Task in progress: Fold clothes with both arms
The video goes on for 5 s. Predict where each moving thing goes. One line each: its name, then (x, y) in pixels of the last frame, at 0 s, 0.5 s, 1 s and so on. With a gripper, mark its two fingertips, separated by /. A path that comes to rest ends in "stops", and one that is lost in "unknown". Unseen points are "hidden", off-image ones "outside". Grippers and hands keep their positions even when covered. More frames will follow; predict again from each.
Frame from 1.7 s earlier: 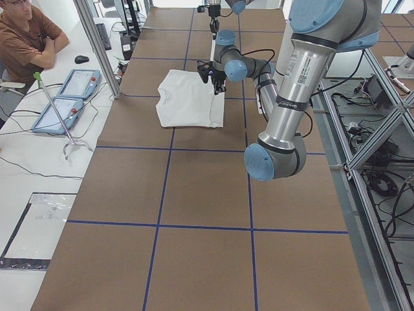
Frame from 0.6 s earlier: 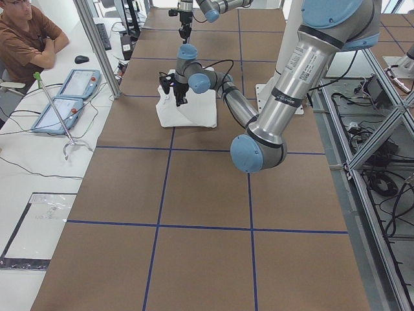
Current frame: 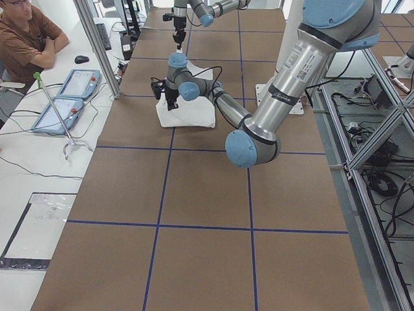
robot's left gripper: (170, 110)/(169, 109) (163, 118)/(163, 118) (159, 120)/(159, 119) (158, 117)/(158, 117) (159, 120)/(157, 115) (160, 122)/(154, 110) (161, 118)/(156, 105) (163, 113)/(158, 99) stops
robot's right gripper: (179, 50)/(180, 50) (174, 55)/(174, 55) (170, 58)/(170, 58) (170, 58)/(170, 58) (170, 60)/(172, 59) (171, 60)/(176, 56) (189, 65)/(193, 60) (201, 70)/(204, 64) (205, 75)/(208, 69) (207, 76)/(208, 72) (209, 72)/(209, 72)

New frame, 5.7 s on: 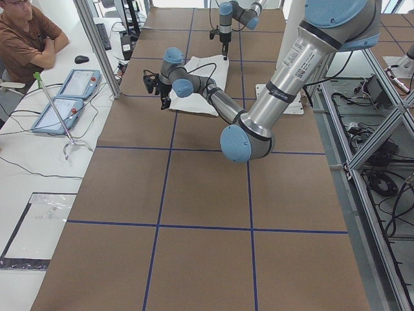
white T-shirt: (201, 85) (222, 77) (230, 75) (233, 75) (233, 75) (232, 75) (232, 75) (232, 75) (232, 76) (231, 76) (227, 79)
robot's left gripper: (163, 109)/(157, 96) (163, 106)/(157, 93) (162, 103)/(157, 89) (164, 101)/(159, 87) (189, 101)/(184, 88) (220, 103)/(213, 91) (230, 106)/(224, 95) (232, 107)/(226, 96) (231, 106)/(226, 97) (228, 103)/(226, 100) (223, 100)/(223, 100)
robot's right gripper: (225, 61)/(226, 60) (251, 60)/(251, 60) (267, 62)/(267, 61) (261, 62)/(261, 57) (229, 51)/(232, 48) (211, 42)/(216, 41) (210, 41)/(214, 40) stops

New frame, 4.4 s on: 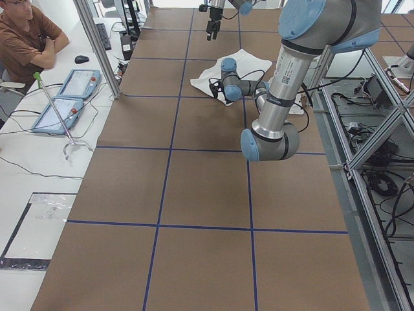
white T-shirt: (232, 76) (227, 78) (223, 81) (216, 85) (206, 90) (197, 94) (193, 94) stops
robot's left gripper: (228, 104)/(226, 100) (225, 100)/(224, 100) (211, 99)/(211, 99) (193, 105)/(193, 104) (174, 109)/(174, 109) (156, 107)/(156, 106) (150, 102)/(150, 102) (146, 108)/(145, 96) (146, 114)/(146, 100) (155, 116)/(156, 101) (158, 117)/(159, 101)
robot's right gripper: (209, 41)/(214, 40) (208, 41)/(213, 40) (206, 40)/(212, 39) (203, 41)/(209, 40) (201, 41)/(207, 40) (201, 41)/(206, 41) (200, 41)/(206, 41) (198, 44)/(204, 43) (190, 53)/(195, 49) (184, 62)/(188, 56) (173, 70)/(177, 62)

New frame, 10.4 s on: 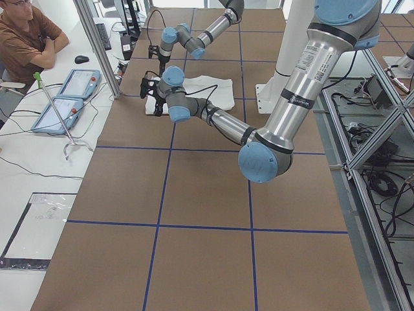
robot's right gripper: (161, 77)/(162, 67) (161, 74)/(161, 64) (159, 76)/(160, 67) (165, 81)/(166, 72) (170, 83)/(171, 73) (173, 84)/(173, 74) (175, 82)/(175, 72) (177, 77)/(177, 67) (177, 76)/(176, 66) (176, 77)/(176, 68) (182, 80)/(181, 71)

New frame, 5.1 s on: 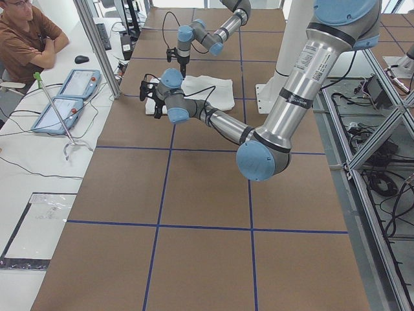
robot's left gripper: (155, 115)/(157, 99) (155, 115)/(157, 99) (154, 115)/(156, 99) (155, 116)/(157, 100) (155, 115)/(157, 99) (155, 115)/(157, 99) (160, 113)/(161, 96) (188, 104)/(186, 88) (222, 102)/(216, 89) (237, 106)/(230, 94) (238, 110)/(230, 99)
robot's right gripper: (183, 80)/(183, 71) (189, 82)/(189, 72) (193, 82)/(192, 72) (200, 77)/(199, 67) (203, 77)/(202, 66) (204, 75)/(202, 65) (207, 67)/(205, 58) (213, 58)/(211, 50) (213, 51)/(212, 45) (212, 49)/(211, 43) (211, 49)/(211, 43)

